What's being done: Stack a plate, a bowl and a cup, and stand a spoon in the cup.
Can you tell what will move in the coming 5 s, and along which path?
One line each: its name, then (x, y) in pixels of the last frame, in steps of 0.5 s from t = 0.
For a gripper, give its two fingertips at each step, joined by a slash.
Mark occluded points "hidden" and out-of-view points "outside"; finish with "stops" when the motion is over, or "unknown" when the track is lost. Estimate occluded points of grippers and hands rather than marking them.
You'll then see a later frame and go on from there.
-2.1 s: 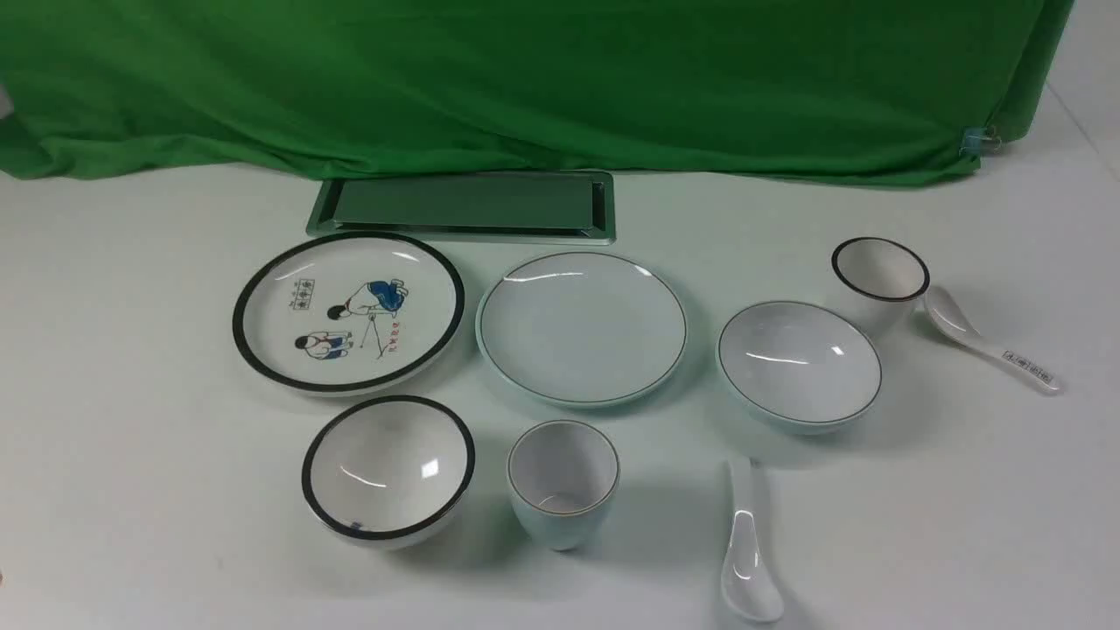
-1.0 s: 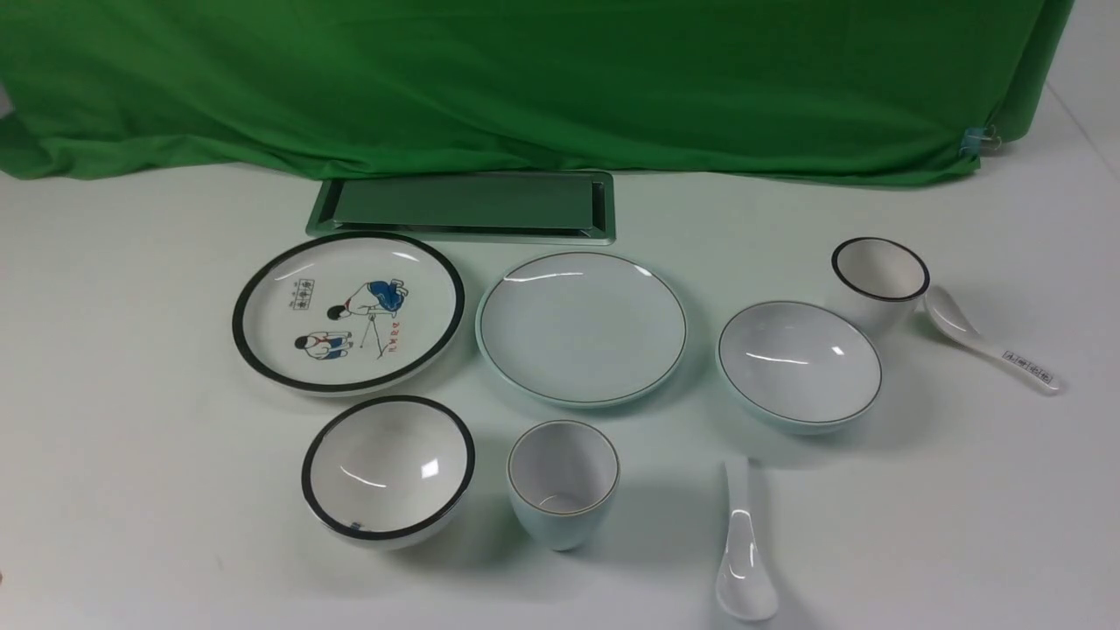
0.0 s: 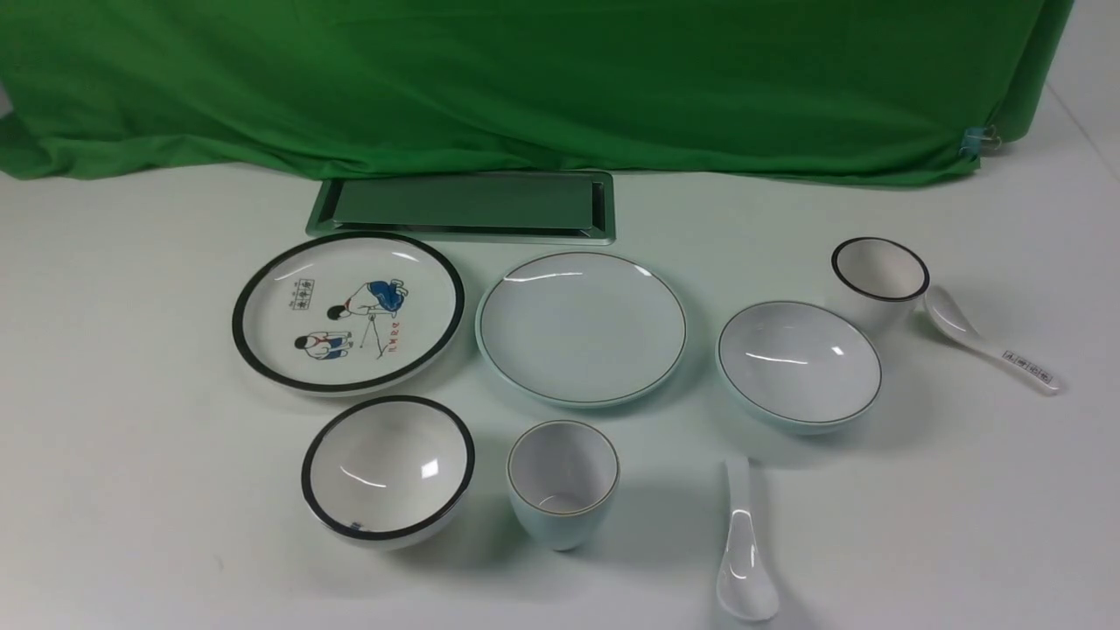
pale blue bowl: (798, 366) (798, 366) (798, 366) (798, 366) (795, 366) (749, 354) (675, 334) (602, 314) (576, 308) stops
pale blue cup: (562, 485) (562, 485) (562, 485) (562, 485) (562, 485) (562, 485) (562, 485) (562, 485) (562, 485) (576, 413) (581, 264)
robot's left gripper: outside outside (195, 357)/(196, 357) (395, 313)/(396, 314) (399, 294)/(400, 295) (399, 294)/(400, 295) (390, 309)/(391, 310) (470, 343)/(503, 381) (525, 422)/(573, 471) (580, 329)/(583, 332) (556, 243)/(560, 245)
robot's right gripper: outside outside (1029, 364)/(1032, 362) (843, 365)/(909, 348) (838, 368)/(854, 367) (727, 229)/(736, 227) (626, 281)/(636, 280) (696, 231)/(750, 202) (857, 165)/(920, 126) (855, 223)/(914, 184) (855, 223)/(914, 184)

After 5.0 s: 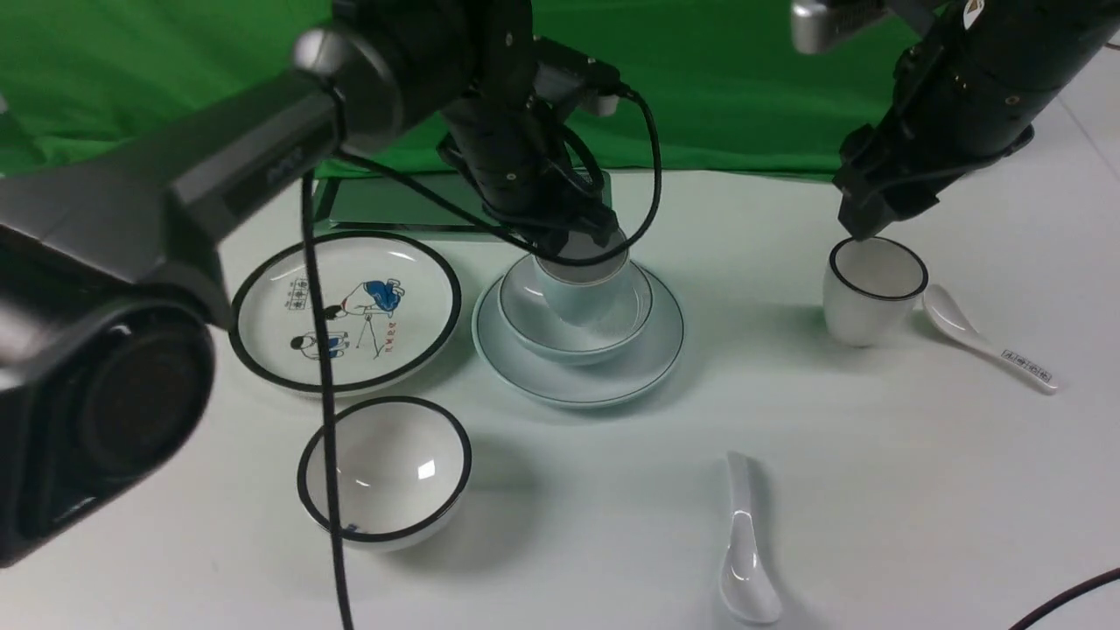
pale blue cup: (581, 264) (585, 287) stops
plain pale ceramic spoon: (747, 542) (745, 542) (747, 542) (747, 542) (747, 542) (763, 516) (619, 181) (571, 182) (572, 227) (572, 236) (572, 236)
robot's left gripper: (556, 243)/(560, 245) (537, 218)/(581, 241) outside (196, 215)/(196, 215) (95, 436)/(95, 436) (91, 443)/(91, 443) (87, 449)/(87, 449) (85, 443)/(85, 443) (14, 492)/(15, 492) outside outside
robot's right gripper: (855, 223)/(914, 184) (859, 226)/(919, 188) (845, 340)/(909, 293) (751, 458)/(816, 433) (695, 505)/(757, 486) (708, 470)/(728, 463) (586, 58)/(608, 54) (552, 156)/(571, 149) (570, 150)/(603, 140) outside (980, 56)/(988, 52)

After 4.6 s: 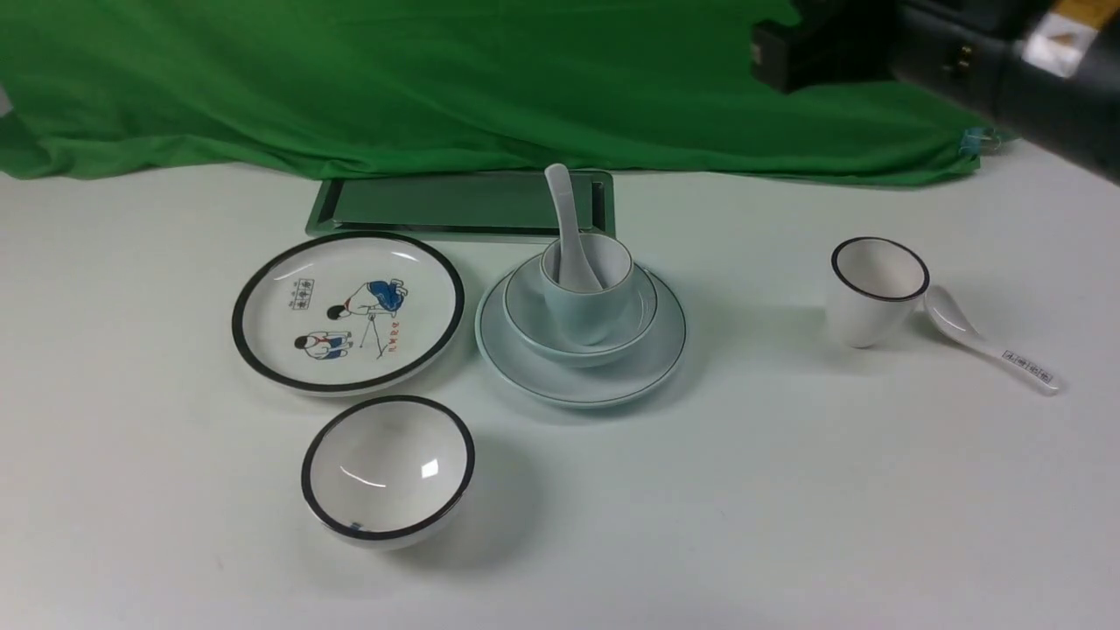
robot's right gripper: outside (1047, 131)/(1058, 124) (1116, 206)/outside outside outside outside outside outside outside outside outside

